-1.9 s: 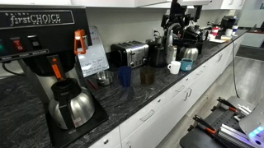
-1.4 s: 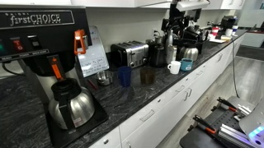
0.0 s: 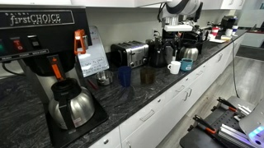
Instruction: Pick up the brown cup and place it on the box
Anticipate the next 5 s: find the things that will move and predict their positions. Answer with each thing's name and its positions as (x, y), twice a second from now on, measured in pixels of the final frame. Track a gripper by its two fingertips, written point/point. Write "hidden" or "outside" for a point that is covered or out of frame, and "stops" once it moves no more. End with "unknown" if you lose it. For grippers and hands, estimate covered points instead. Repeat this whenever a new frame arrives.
brown translucent cup: (147, 76) (147, 76) (147, 76) (147, 76) (147, 76) (148, 75) (149, 73) (154, 63) (164, 53) (172, 49) (171, 50)
gripper: (173, 56)/(160, 57) (169, 61)/(157, 62) (166, 69)/(154, 70) (166, 72)/(154, 73) (162, 73)/(153, 74) (159, 74)/(156, 75) (158, 72)/(157, 73) (161, 62)/(160, 62) (174, 51)/(173, 51) (181, 48)/(180, 48) (181, 49)/(180, 49)

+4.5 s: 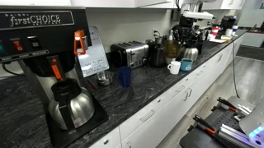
brown translucent cup: (172, 49) (171, 50) (176, 49) (178, 48) (178, 48) (177, 44) (176, 39) (177, 40) (179, 40) (176, 41) (172, 42)
small white box: (172, 55) (172, 55) (172, 55) (172, 55) (172, 55) (172, 55) (172, 56) (173, 59) (174, 61) stops
gripper: (181, 48)/(180, 48) (180, 49)/(180, 48) (186, 48)/(185, 48) (186, 48)/(186, 47) (186, 48)/(186, 47) (184, 44)/(184, 43) (185, 40)/(185, 40) (190, 39)/(189, 39) (185, 41)/(184, 41) (182, 41)/(182, 41) (178, 43)/(177, 43)

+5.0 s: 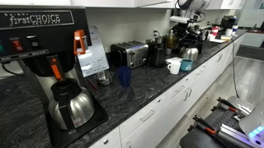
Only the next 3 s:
brown translucent cup: (172, 42) (170, 45) (174, 47) (173, 51) (174, 54) stops
gripper: (178, 43)/(177, 43) (177, 46)/(176, 45) (180, 46)/(180, 46) (180, 52)/(179, 51) (180, 54)/(179, 54) (179, 55)/(179, 55) (181, 54)/(176, 53)

